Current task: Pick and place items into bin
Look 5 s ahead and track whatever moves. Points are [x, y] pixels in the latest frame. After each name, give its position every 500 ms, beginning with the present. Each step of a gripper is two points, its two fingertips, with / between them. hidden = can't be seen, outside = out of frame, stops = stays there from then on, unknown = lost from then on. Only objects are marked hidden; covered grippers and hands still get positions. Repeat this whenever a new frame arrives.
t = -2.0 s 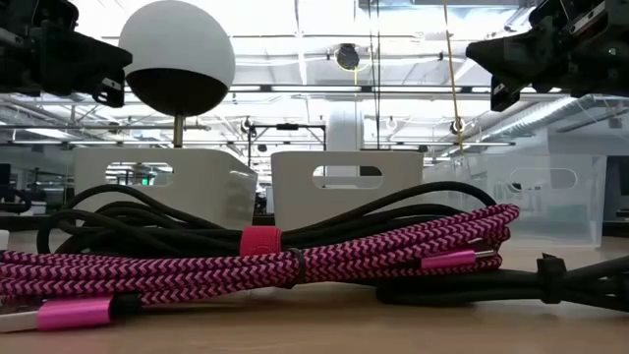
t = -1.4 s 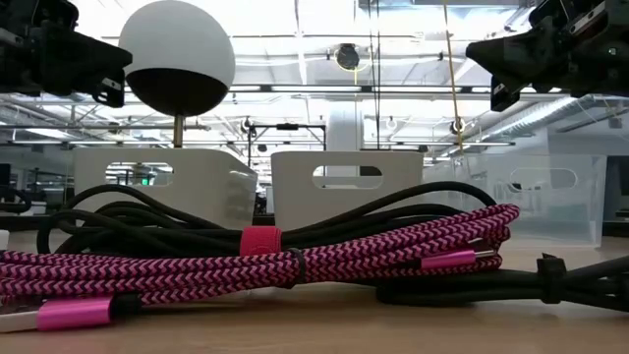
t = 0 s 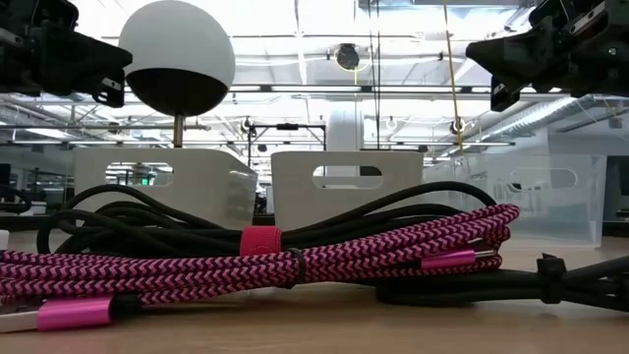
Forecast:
robot's left gripper: [131, 58]/[129, 56] [131, 58]/[129, 56] [131, 58]/[129, 56] [131, 57]/[129, 56] [132, 54]/[129, 52] [132, 44]/[130, 42] [147, 54]/[145, 52] stops
robot's right gripper: [474, 92]/[474, 92] [474, 92]/[474, 92] [474, 92]/[474, 92] [474, 92]/[474, 92] [475, 83]/[475, 83] [521, 24]/[510, 31] outside outside outside outside outside

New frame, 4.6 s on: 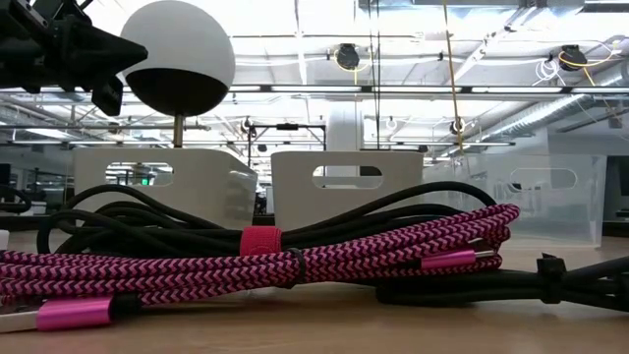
white charger block: hidden hidden hidden hidden hidden hidden [466, 149] [474, 200] [474, 219] stops
robot's right gripper: outside outside outside outside outside [470, 76]/[465, 77] [487, 194]/[481, 192] [491, 220]/[484, 217] [490, 236]/[481, 232] [484, 220]/[474, 214] [488, 110]/[471, 120]

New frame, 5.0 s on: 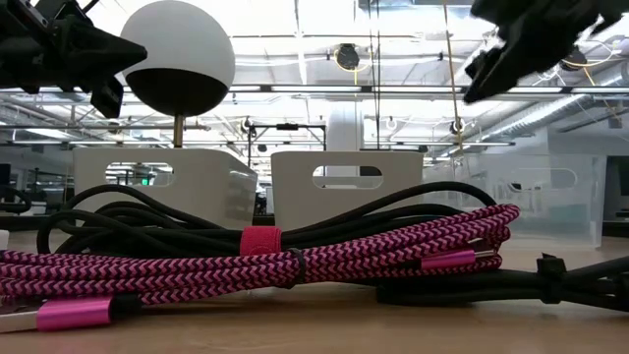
robot's right gripper: [488, 110]/[471, 120] outside/[568, 92] outside/[581, 100] outside/[610, 184] outside/[599, 250] outside/[612, 261] outside outside outside outside [605, 62]/[535, 80]

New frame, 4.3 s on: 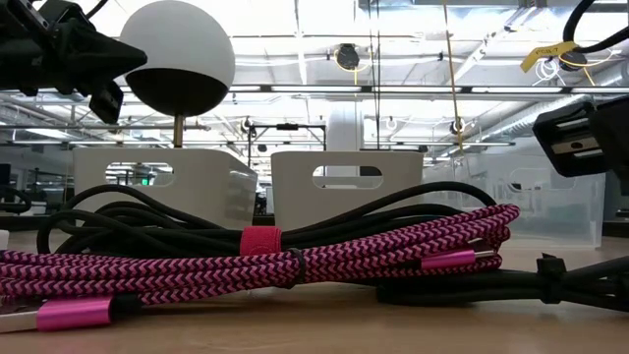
black power adapter with white label: hidden hidden hidden [502, 147] [507, 179] [512, 211] [514, 222] stops
robot's left gripper: [147, 58]/[145, 55] [147, 58]/[145, 55] [146, 58]/[145, 55] [146, 58]/[145, 56] [146, 58]/[145, 55] [146, 58]/[145, 55] [146, 58]/[145, 55] [154, 71]/[153, 69] [160, 83]/[160, 81] [158, 78]/[157, 76] [143, 60]/[140, 57]
robot's right gripper: outside outside [493, 68]/[474, 71] [498, 164]/[489, 163] [506, 223]/[499, 222] [510, 232]/[503, 232] [483, 194]/[473, 198] [453, 59]/[443, 66] [465, 87]/[464, 87] [463, 48]/[462, 48] [468, 81]/[468, 81]

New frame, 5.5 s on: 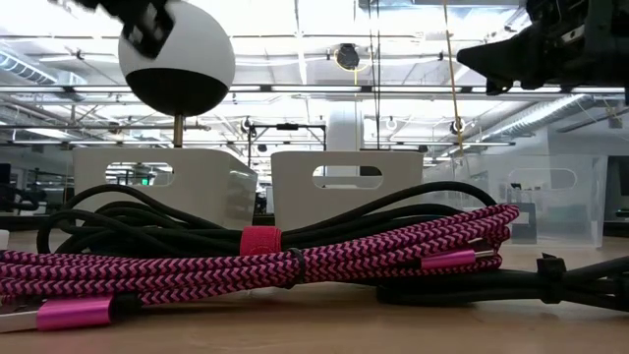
black cable coil with red strap: [266, 232] [266, 232] [266, 232] [279, 231] [293, 230] [293, 116] [275, 2] [352, 74] [354, 135] [360, 180] hidden
white plastic bin: [347, 200] [347, 200] [347, 200] [347, 200] [347, 200] [347, 200] [347, 200] [347, 200] [350, 199] [358, 199] [364, 199]
robot's left gripper: outside outside [250, 180]/[218, 162] [273, 255]/[246, 271] [271, 282]/[258, 290] [288, 142]/[283, 137] outside [339, 98]/[333, 100] [340, 161]/[334, 165] [349, 174]/[343, 178] [351, 179]/[341, 186]

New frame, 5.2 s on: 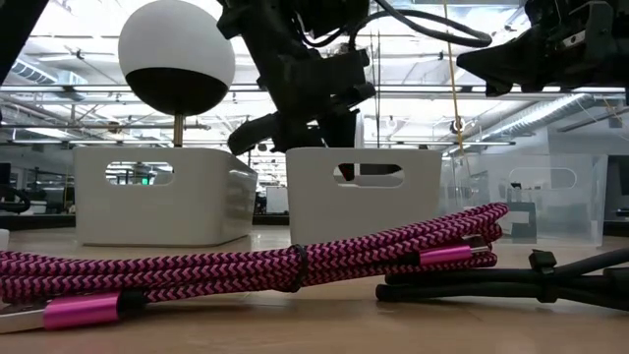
pink braided cable: [252, 268] [252, 268] [252, 268] [252, 268] [252, 268] [262, 264] [271, 217] [266, 115] [311, 51] [326, 168] hidden
black cable bundle with black tie: [523, 281] [523, 281] [523, 281] [523, 281] [523, 281] [522, 280] [529, 284] [548, 293] stops
robot's left gripper: [354, 176]/[337, 188] [357, 88]/[345, 99] outside [301, 123]/[299, 120] [299, 179]/[289, 141] [280, 291]/[250, 308] [265, 310]/[258, 313] [253, 94]/[251, 92] [304, 60]/[302, 61] [313, 171]/[311, 172] [333, 173]/[325, 179]

